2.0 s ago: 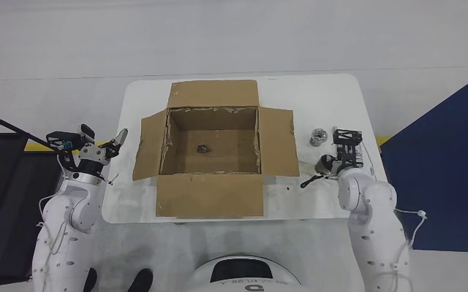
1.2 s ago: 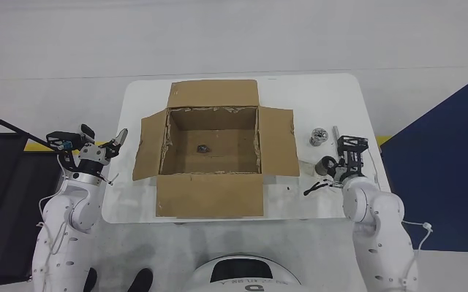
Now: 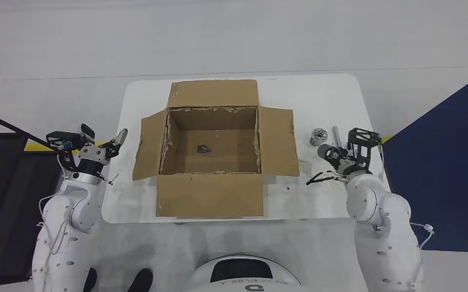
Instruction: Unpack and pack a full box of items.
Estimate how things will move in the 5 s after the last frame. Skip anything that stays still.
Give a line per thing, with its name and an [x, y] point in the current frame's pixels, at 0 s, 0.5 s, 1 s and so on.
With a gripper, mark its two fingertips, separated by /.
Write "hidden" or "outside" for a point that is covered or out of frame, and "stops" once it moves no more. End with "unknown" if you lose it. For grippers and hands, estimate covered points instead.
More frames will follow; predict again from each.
dark hollow cylinder: [328, 153] [283, 140] [224, 139] hidden hidden [230, 145] stops
blue spray can: hidden [355, 155] [355, 155] [355, 155] [355, 155] [355, 155] [355, 155] [355, 155] [357, 151] [352, 137] [282, 149]
robot's right gripper: [337, 153]/[338, 153] [295, 137]/[295, 137] [230, 132]/[231, 132] [233, 134]/[234, 134] [220, 132]/[234, 126] [265, 125]/[314, 124] [331, 130]/[373, 138] [347, 140]/[370, 143] [351, 147]/[367, 149] [356, 119]/[369, 122] [240, 130]/[253, 123]

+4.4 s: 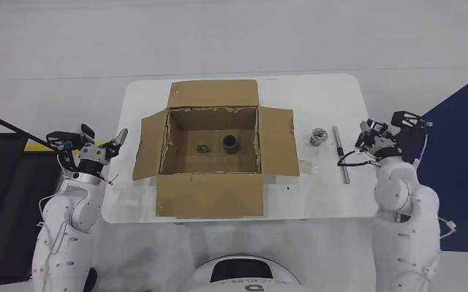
blue spray can: [366, 135] [296, 146] [227, 158] [201, 162] [204, 162] stops
silver metal cylinder: [318, 137] [318, 137] [318, 137] [318, 137] [318, 137] [318, 134] [317, 127] [317, 120] [281, 135] [222, 165] [212, 172]
robot's right gripper: [366, 122]/[379, 126] [268, 122]/[282, 117] [195, 149]/[205, 139] [186, 162]/[209, 134] [262, 113]/[309, 104] [303, 127]/[343, 131] [303, 131]/[337, 132] [316, 126]/[332, 127] [250, 140]/[264, 130] [219, 162]/[231, 150] [224, 157]/[259, 128]

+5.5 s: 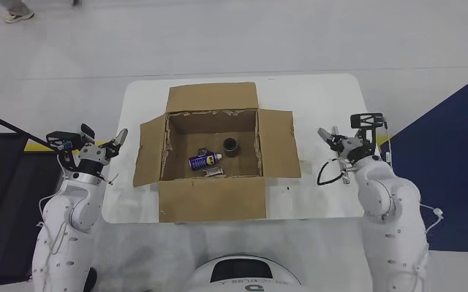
blue spray can: [205, 161] [205, 161] [205, 161] [205, 161] [205, 161] [205, 161] [205, 161] [205, 161] [205, 161] [205, 161] [191, 161]
metal rod with black band: [341, 155] [341, 155] [341, 155] [341, 153] [341, 147] [312, 140] [276, 134] [239, 128] [224, 142] [217, 151] [217, 153]
robot's right gripper: [317, 129]/[358, 127] [330, 137]/[349, 136] [335, 145]/[351, 145] [340, 148]/[346, 148] [346, 140]/[346, 140] [331, 116]/[331, 116] [286, 113]/[286, 113] [239, 120]/[239, 119] [222, 137]/[223, 136] [212, 142]/[226, 128] [250, 126]/[286, 107]

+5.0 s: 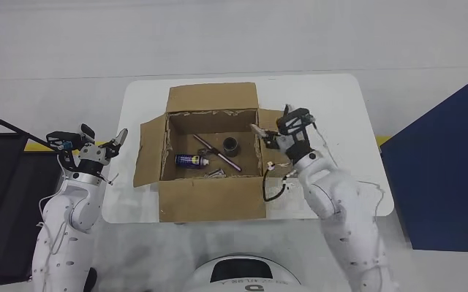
robot's left gripper: [83, 126]/[127, 131] [83, 126]/[127, 131] [83, 126]/[127, 131] [76, 131]/[122, 137] [87, 152]/[126, 162] [98, 144]/[136, 158] [103, 138]/[136, 153] [88, 143]/[126, 158] [123, 139]/[155, 159] [111, 119]/[148, 145] [141, 114]/[175, 145]
robot's right gripper: [250, 126]/[286, 107] [302, 137]/[340, 123] [286, 143]/[315, 122] [246, 156]/[273, 124] [218, 160]/[248, 125] [219, 161]/[248, 127] [233, 148]/[268, 117] [248, 144]/[282, 116] [252, 144]/[287, 116] [256, 146]/[289, 120] [256, 146]/[289, 120]

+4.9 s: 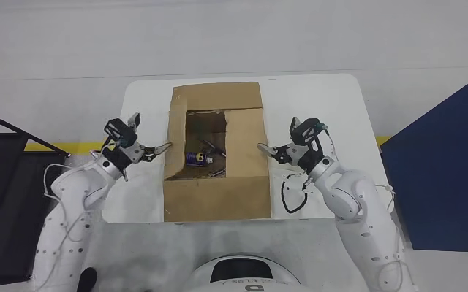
brown cardboard box: [216, 153] [216, 153] [216, 153] [216, 153] [217, 164] [217, 164] [217, 164] [217, 164] [215, 154] [214, 149] [214, 149]
robot's left gripper: [136, 113]/[171, 145] [145, 110]/[180, 141] [118, 104]/[159, 130] [116, 125]/[153, 155] [113, 125]/[150, 155] [113, 126]/[151, 155] [124, 144]/[154, 180] [137, 159]/[160, 200] [150, 146]/[175, 188] [117, 121]/[157, 152] [103, 107]/[149, 125]
robot's right gripper: [256, 146]/[289, 120] [256, 146]/[289, 120] [270, 99]/[286, 102] [241, 87]/[260, 91] [247, 99]/[258, 95] [243, 117]/[260, 104] [228, 128]/[248, 106] [219, 129]/[242, 110] [223, 130]/[246, 111] [253, 104]/[267, 90] [245, 120]/[268, 98]

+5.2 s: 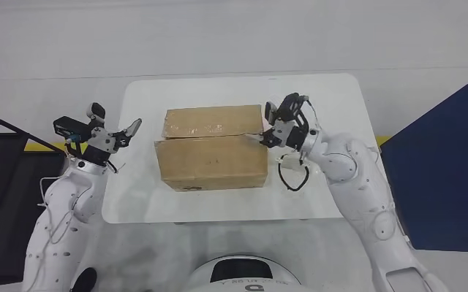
robot's left gripper: [94, 104]/[141, 121] [109, 107]/[154, 130] [125, 104]/[167, 127] [127, 100]/[171, 125] [109, 92]/[159, 111] [149, 103]/[192, 130] [152, 106]/[193, 131] [144, 100]/[187, 124] [136, 99]/[183, 123] [146, 107]/[189, 134] [130, 108]/[176, 132]
robot's right gripper: [241, 138]/[263, 107] [238, 132]/[268, 105] [258, 124]/[295, 102] [264, 126]/[301, 104] [264, 126]/[301, 104] [264, 126]/[301, 104] [264, 126]/[301, 104] [272, 126]/[310, 109] [280, 123]/[318, 108] [277, 151]/[311, 131] [252, 159]/[285, 134]

